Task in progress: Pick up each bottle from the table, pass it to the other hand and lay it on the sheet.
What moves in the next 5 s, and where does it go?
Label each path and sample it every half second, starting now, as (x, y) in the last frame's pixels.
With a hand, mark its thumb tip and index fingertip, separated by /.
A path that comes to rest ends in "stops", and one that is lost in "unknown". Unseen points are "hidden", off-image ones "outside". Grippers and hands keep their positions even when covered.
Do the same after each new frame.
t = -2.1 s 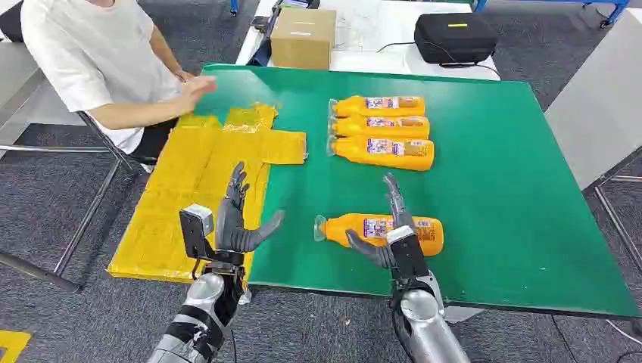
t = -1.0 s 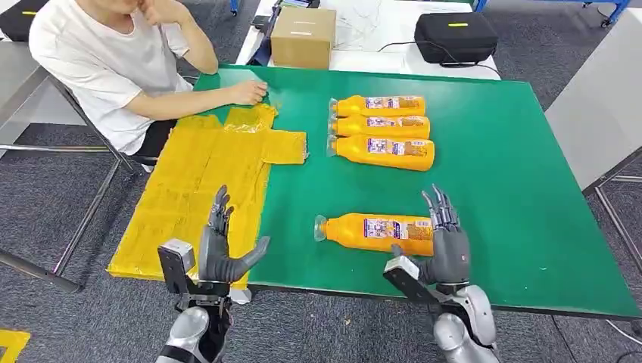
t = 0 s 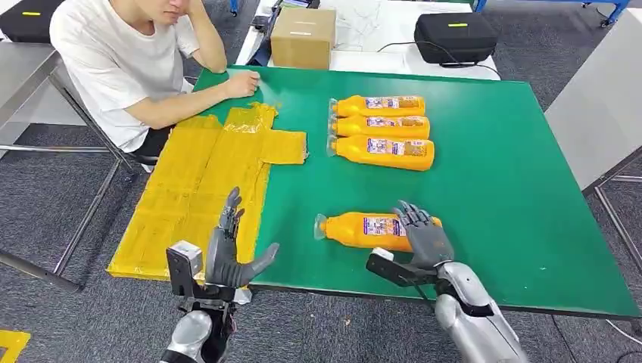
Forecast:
orange bottle: (381, 232) (380, 227) (380, 222) (373, 219) (340, 223) (306, 233) (282, 244) (280, 236) (271, 227) (253, 219) (234, 206)
orange bottle: (383, 152) (383, 152) (383, 152) (383, 152) (383, 152) (383, 152) (383, 152) (383, 152) (383, 152) (383, 152) (380, 193)
left robot hand: (277, 244)/(237, 188) (276, 242)/(237, 186) (275, 241)/(237, 185) (278, 242)/(241, 187) (295, 253)/(263, 202) (305, 259)/(275, 208) (298, 250)/(272, 198) (295, 246)/(282, 203) (287, 233)/(275, 206) (273, 214)/(236, 199) (259, 212)/(222, 187)
right robot hand: (386, 251)/(394, 208) (383, 244)/(394, 206) (379, 238)/(393, 205) (371, 236)/(387, 205) (347, 254)/(362, 214) (319, 273)/(330, 225) (293, 284)/(300, 233) (289, 278)/(297, 226) (277, 275)/(291, 216) (287, 268)/(287, 199) (298, 267)/(296, 198)
seated person's left-side hand: (252, 74)/(261, 78) (252, 75)/(261, 79) (252, 76)/(262, 80) (253, 76)/(262, 80) (252, 76)/(261, 80) (252, 75)/(261, 79) (253, 74)/(262, 78) (253, 74)/(262, 78) (255, 70)/(264, 72) (344, 141)/(376, 125) (342, 187)/(372, 179)
operator's right hand: outside outside outside outside outside outside outside outside outside (638, 275)/(620, 286) (588, 216)/(553, 224)

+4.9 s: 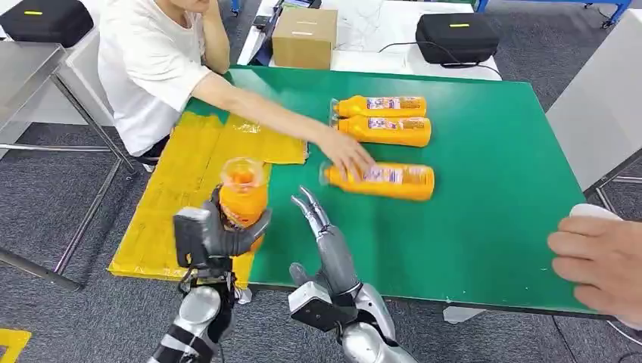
orange bottle: (243, 206) (201, 207) (189, 208) (192, 189) (196, 170) (201, 152) (206, 137) (208, 131) stops
orange bottle: (380, 180) (380, 241) (369, 237) (369, 237) (369, 237) (369, 237) (369, 237) (368, 235) (365, 226) (365, 216) (364, 210)
left robot hand: (269, 211)/(223, 188) (221, 220)/(221, 183) (214, 225)/(218, 183) (221, 202)/(205, 156) (228, 179)/(191, 130) (219, 173)/(166, 120) (186, 190)/(123, 133) (199, 205)/(138, 140) (219, 200)/(168, 135) (231, 195)/(185, 131) (238, 192)/(193, 130)
right robot hand: (294, 267)/(293, 198) (314, 268)/(310, 202) (319, 270)/(311, 210) (323, 272)/(318, 213) (327, 274)/(325, 216) (340, 275)/(344, 218) (368, 273)/(383, 219) (381, 259)/(400, 208) (378, 243)/(391, 195) (375, 232)/(386, 193) (372, 226)/(385, 198)
seated person's left-side hand: (343, 175)/(373, 166) (340, 231)/(367, 231) (339, 209)/(363, 214) (270, 184)/(285, 194) (200, 159)/(207, 174) (161, 130)/(164, 146) (166, 95)/(172, 105) (223, 65)/(230, 69) (243, 67)/(251, 69) (248, 71)/(257, 72) (248, 72)/(257, 74)
seated person's right-side hand: outside (209, 15)/(211, 2) (202, 10)/(201, 0) (190, 11)/(189, 0) (179, 12)/(177, 1) (172, 12)/(169, 2) (169, 12)/(164, 4) (173, 10)/(171, 1) (177, 11)/(177, 1) (183, 12)/(183, 1) (185, 12)/(185, 1)
operator's right hand: (594, 218)/(559, 226) (565, 211)/(532, 220) (604, 195)/(572, 201) outside outside outside outside outside outside outside outside

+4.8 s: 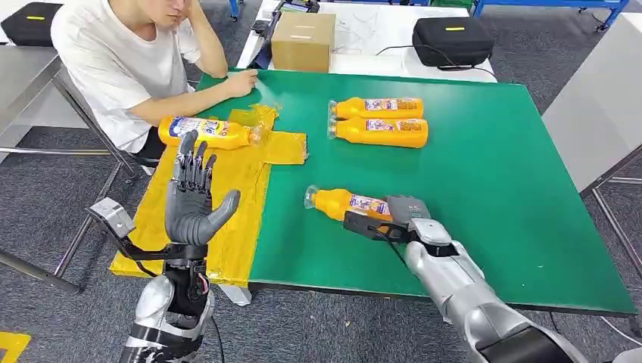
orange bottle: (365, 210) (362, 210) (349, 195) (327, 203) (281, 229) (263, 229) (253, 222) (247, 219) (243, 215) (236, 204) (225, 179)
orange bottle: (380, 130) (380, 130) (380, 130) (380, 130) (380, 130) (379, 144) (377, 161) (372, 198) (367, 231) stops
left robot hand: (237, 192)/(193, 130) (239, 192)/(195, 130) (266, 223)/(234, 173) (292, 260)/(271, 199) (297, 266)/(266, 213) (288, 259)/(257, 216) (277, 252)/(250, 216) (268, 243)/(240, 211) (261, 235)/(230, 205) (258, 227)/(220, 198) (246, 206)/(200, 175)
right robot hand: (373, 226)/(387, 198) (371, 227)/(381, 198) (348, 230)/(370, 195) (327, 244)/(351, 204) (297, 274)/(308, 221) (282, 280)/(290, 219) (271, 279)/(278, 211) (295, 275)/(294, 201) (329, 269)/(320, 191) (364, 261)/(353, 185) (382, 266)/(378, 186)
seated person's left-side hand: (249, 71)/(258, 73) (247, 73)/(256, 74) (249, 70)/(258, 71) (249, 68)/(258, 69) (247, 67)/(256, 68) (284, 105)/(301, 103) (330, 153)/(358, 148) (331, 194)/(361, 189) (300, 191)/(326, 190) (204, 61)/(214, 68) (194, 73)/(202, 79)
seated person's right-side hand: (187, 12)/(187, 1) (184, 12)/(184, 1) (180, 10)/(180, 0) (179, 9)/(179, 0) (179, 10)/(179, 0) (193, 12)/(194, 1) (210, 15)/(211, 2) (211, 15)/(212, 2) (202, 13)/(200, 2) (167, 10)/(158, 4) (143, 8)/(134, 4)

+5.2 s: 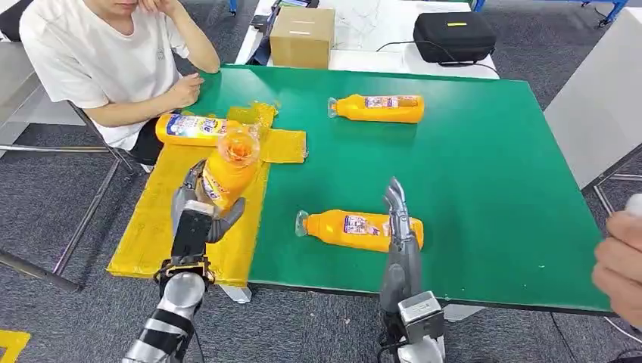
orange bottle: (228, 171) (209, 192) (205, 199) (212, 201) (224, 204) (205, 172) (197, 157) stops
orange bottle: (362, 232) (362, 232) (362, 232) (362, 232) (362, 232) (362, 232) (362, 232) (356, 229) (339, 223) (339, 220) (327, 221)
left robot hand: (243, 201)/(202, 162) (224, 212)/(204, 174) (220, 216)/(206, 174) (220, 202)/(193, 156) (218, 177)/(165, 124) (177, 173)/(96, 121) (174, 186)/(88, 129) (206, 191)/(131, 127) (230, 186)/(161, 119) (248, 184)/(183, 113) (247, 188)/(183, 119)
right robot hand: (389, 269)/(388, 188) (389, 269)/(386, 187) (389, 269)/(386, 187) (386, 268)/(383, 188) (382, 267)/(378, 190) (366, 267)/(383, 205) (377, 264)/(398, 213) (376, 252)/(387, 204) (360, 239)/(369, 198) (361, 237)/(369, 204) (354, 255)/(360, 214)
seated person's left-side hand: (196, 74)/(204, 80) (198, 77)/(205, 82) (180, 66)/(189, 72) (161, 98)/(169, 108) (146, 171)/(150, 187) (154, 154)/(153, 176) (139, 146)/(148, 167) (157, 134)/(156, 148) (162, 135)/(165, 146) (168, 129)/(172, 139) (166, 135)/(170, 143)
seated person's right-side hand: (145, 6)/(138, 3) (153, 6)/(146, 2) (159, 6)/(152, 3) stops
operator's right hand: (636, 215)/(608, 223) (606, 224)/(566, 232) (623, 208)/(593, 225) outside outside outside outside outside outside outside outside

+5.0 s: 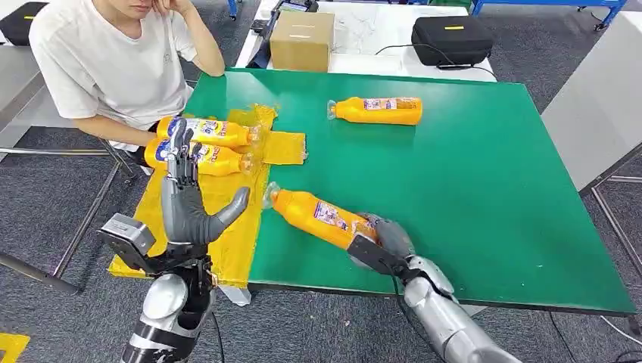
orange bottle: (326, 221) (380, 201) (341, 218) (279, 244) (260, 250) (258, 255) (260, 253) (249, 223) (236, 214) (224, 211) (211, 208)
orange bottle: (377, 110) (379, 109) (379, 108) (379, 108) (379, 108) (379, 108) (379, 108) (379, 108) (368, 156) (354, 215) (348, 239)
left robot hand: (247, 189)/(183, 119) (249, 237)/(231, 183) (263, 256)/(251, 197) (280, 267)/(264, 199) (278, 270)/(267, 198) (275, 276)/(267, 218) (284, 276)/(258, 228) (260, 248)/(237, 200) (248, 236)/(233, 190) (241, 229)/(233, 187) (228, 225)/(224, 184)
right robot hand: (353, 257)/(359, 215) (372, 248)/(403, 223) (343, 270)/(368, 234) (301, 298)/(315, 245) (286, 305)/(298, 245) (282, 310)/(284, 237) (283, 304)/(280, 228) (325, 279)/(315, 217) (338, 274)/(325, 214) stops
seated person's left-side hand: (166, 135)/(170, 143) (164, 132)/(169, 140) (164, 131)/(169, 139) (164, 131)/(169, 139) (164, 131)/(169, 139) (164, 130)/(169, 138) (172, 56)/(181, 62) (327, 84)/(346, 80) (352, 146)/(375, 140) (336, 209)/(362, 203) (256, 124)/(274, 129)
seated person's right-side hand: (162, 9)/(154, 4) (161, 7)/(153, 2) (160, 6)/(152, 2) (160, 6)/(152, 2) (160, 6)/(152, 2) (161, 6)/(153, 2) (182, 4)/(176, 0) outside outside (211, 8)/(208, 0) (197, 6)/(190, 1)
operator's right hand: outside outside outside outside outside outside outside outside outside (600, 246)/(547, 251) (610, 238)/(558, 240)

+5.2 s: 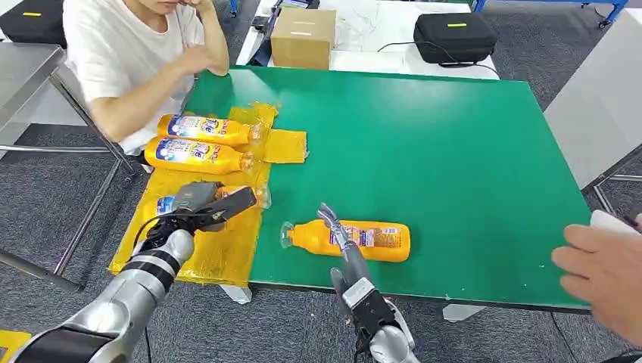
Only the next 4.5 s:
orange bottle: (205, 206) (205, 207) (199, 200) (183, 181) (188, 180) stops
orange bottle: (348, 239) (348, 239) (348, 239) (348, 239) (348, 239) (347, 238) (345, 236) (339, 233) (338, 221) (339, 212)
left robot hand: (221, 225)/(219, 183) (237, 217)/(227, 168) (230, 193)/(198, 139) (188, 143)/(112, 90) (179, 172)/(102, 110) (200, 174)/(130, 109) (216, 174)/(152, 107) (234, 171)/(174, 101) (253, 167)/(201, 98) (266, 171)/(219, 100)
right robot hand: (335, 271)/(319, 212) (337, 268)/(322, 211) (332, 270)/(326, 212) (316, 280)/(331, 217) (371, 269)/(386, 209) (369, 262)/(381, 208) (366, 258)/(376, 207) (362, 250)/(369, 204) (359, 238)/(366, 202) (362, 236)/(370, 202)
seated person's left-side hand: (208, 50)/(220, 62) (163, 142)/(165, 168) (133, 192)/(130, 223) (125, 178)/(122, 201) (122, 157)/(126, 171) (142, 132)/(150, 142) (164, 117)/(173, 124) (170, 116)/(180, 123) (170, 123)/(178, 131) (171, 126)/(179, 135)
seated person's right-side hand: (188, 4)/(179, 1) (169, 5)/(160, 1) (159, 5)/(150, 1) (159, 5)/(150, 1) (151, 5)/(142, 1) (148, 44)/(144, 43) (166, 87)/(169, 93) (175, 100)/(181, 110) (181, 99)/(186, 110) (184, 100)/(188, 110)

